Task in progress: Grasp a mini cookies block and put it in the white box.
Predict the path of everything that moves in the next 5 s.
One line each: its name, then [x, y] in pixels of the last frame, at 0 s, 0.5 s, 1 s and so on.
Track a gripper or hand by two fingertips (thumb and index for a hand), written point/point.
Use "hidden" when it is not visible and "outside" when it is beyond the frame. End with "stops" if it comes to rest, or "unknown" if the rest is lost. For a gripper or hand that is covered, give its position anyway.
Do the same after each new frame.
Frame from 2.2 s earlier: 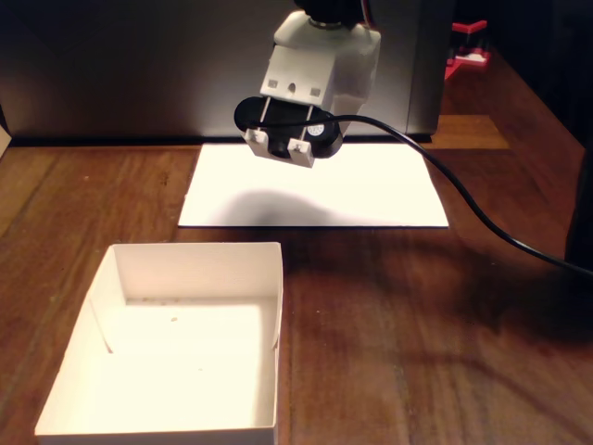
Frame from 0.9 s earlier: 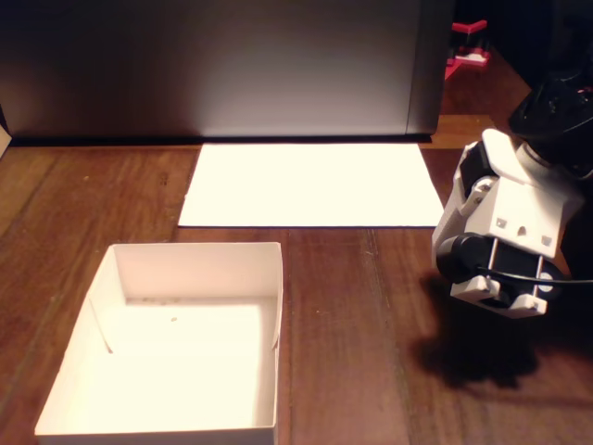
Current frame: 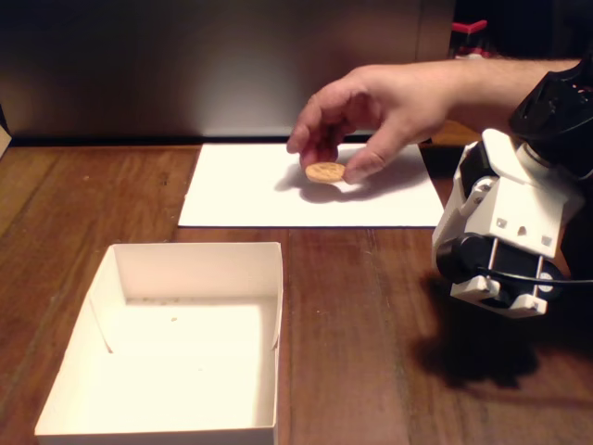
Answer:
mini chocolate chip cookie: [326, 172] [328, 199] stops
gripper: [443, 282]/[436, 278] [443, 282]/[436, 278] [443, 282]/[436, 278] [443, 282]/[436, 278] [411, 264]/[405, 261] [377, 126]/[369, 118] [352, 102]/[336, 90] [352, 141]/[328, 130] [339, 167]/[305, 150] [352, 208]/[311, 192] [344, 196]/[304, 181]

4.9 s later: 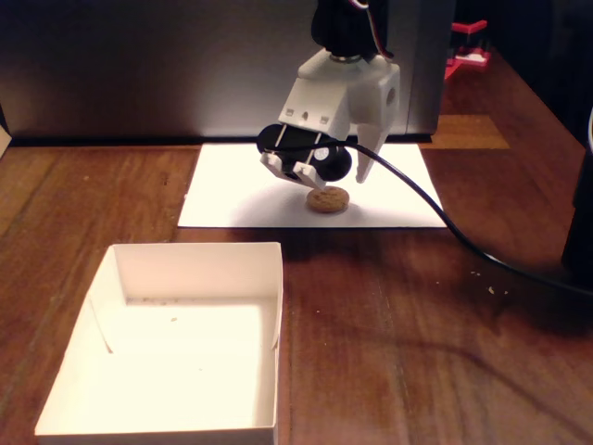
mini chocolate chip cookie: [328, 199] [328, 199] [328, 199] [328, 199] [328, 199] [326, 199] [322, 200] [319, 201] [317, 197] [317, 198] [318, 190]
gripper: [344, 197]/[304, 182] [345, 212]/[304, 200] [344, 219]/[302, 207] [345, 222]/[302, 210] [338, 221]/[300, 209] [335, 220]/[300, 208] [331, 224]/[294, 213] [333, 222]/[296, 210] [329, 218]/[292, 206] [328, 221]/[297, 211] [331, 217]/[302, 208]

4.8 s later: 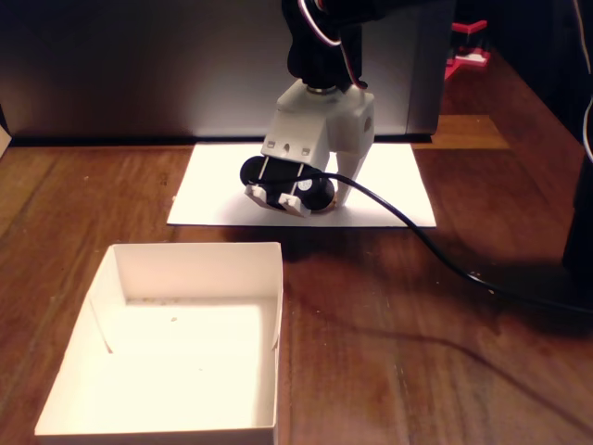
mini chocolate chip cookie: [317, 199] [320, 172] hidden hidden [204, 114] hidden hidden [139, 359] stops
gripper: [328, 221]/[299, 211] [327, 193]/[298, 181] [307, 161]/[271, 149] [249, 143]/[205, 127] [208, 204]/[155, 191] [195, 277]/[142, 268] [204, 307]/[147, 302] [214, 302]/[152, 298] [263, 140]/[263, 140] [370, 62]/[370, 62] [433, 185]/[433, 184]

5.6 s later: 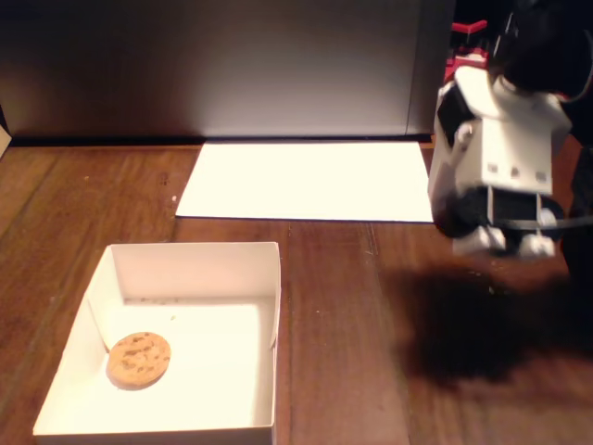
white paper sheet: [309, 182] [309, 182] [309, 182] [309, 182] [309, 182] [309, 182] [309, 182] [309, 182] [309, 182] [300, 182] [294, 183]
human hand: outside outside outside outside outside outside outside outside [477, 174]/[423, 150] [473, 182]/[411, 166] [504, 154]/[452, 139]
gripper: [441, 241]/[441, 241] [429, 270]/[429, 270] [434, 288]/[434, 288] [445, 281]/[444, 281] [450, 282]/[449, 282] stops

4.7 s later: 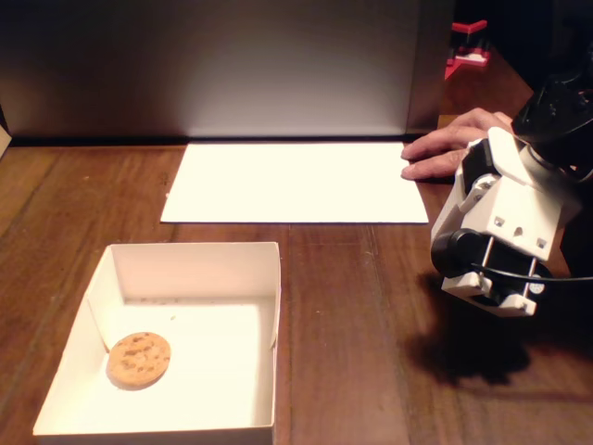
human hand: [471, 186]/[405, 173] [526, 132]/[484, 116] outside outside outside outside outside outside outside outside outside

